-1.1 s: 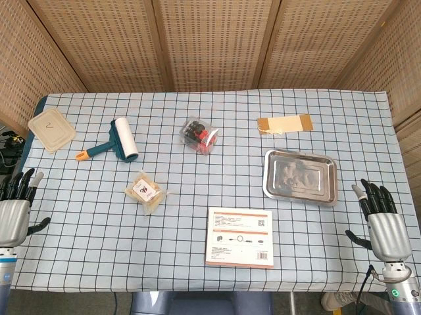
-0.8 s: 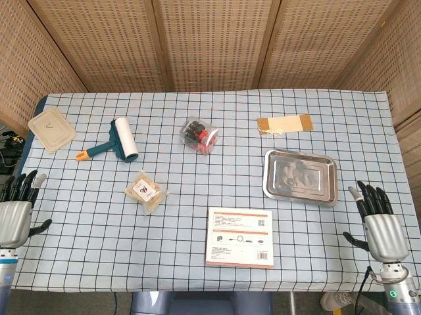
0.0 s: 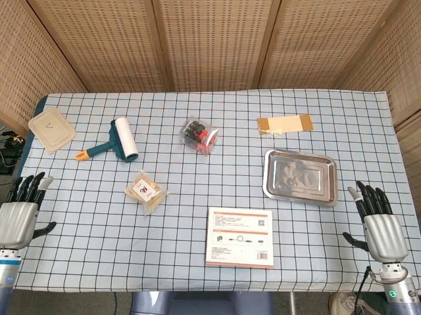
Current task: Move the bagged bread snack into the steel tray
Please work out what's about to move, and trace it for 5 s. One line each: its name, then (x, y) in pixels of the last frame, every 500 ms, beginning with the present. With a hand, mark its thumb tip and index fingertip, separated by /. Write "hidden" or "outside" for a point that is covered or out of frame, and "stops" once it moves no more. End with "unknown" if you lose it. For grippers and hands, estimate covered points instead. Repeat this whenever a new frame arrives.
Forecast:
bagged bread snack: (146, 192) (146, 192) (146, 192) (147, 193) (162, 182) (199, 176) (230, 178) (236, 179) stops
left robot hand: (55, 223)/(51, 177) (89, 213)/(99, 171) (126, 210)/(142, 173) (139, 203)/(150, 177) (154, 191)/(168, 167) (191, 184)/(205, 160) (222, 188)/(241, 155) (211, 185)/(229, 148) (116, 194)/(123, 152) (69, 213)/(66, 167) (62, 216)/(56, 170)
right robot hand: (343, 234)/(349, 188) (343, 234)/(347, 188) (348, 232)/(357, 184) (353, 229)/(364, 182) (356, 227)/(367, 180) (363, 223)/(378, 176) (373, 224)/(391, 177) (370, 226)/(385, 180) (354, 228)/(364, 182) (310, 218)/(310, 168) (252, 204)/(245, 159)

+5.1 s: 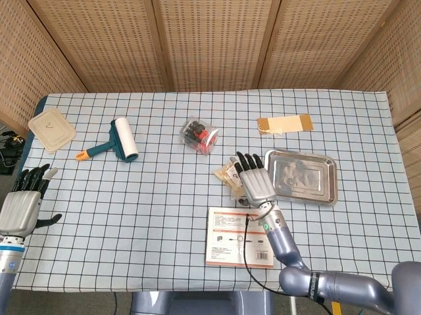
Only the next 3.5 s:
bagged bread snack: (236, 179) (236, 179) (236, 179) (255, 169) (279, 157) (297, 170) (299, 175) (301, 175)
right robot hand: (239, 201)/(232, 157) (242, 198)/(234, 159) (239, 197)/(234, 162) (258, 186)/(254, 153) (282, 173)/(279, 140) (303, 186)/(303, 154) (309, 186)/(312, 144) (320, 196)/(324, 154)

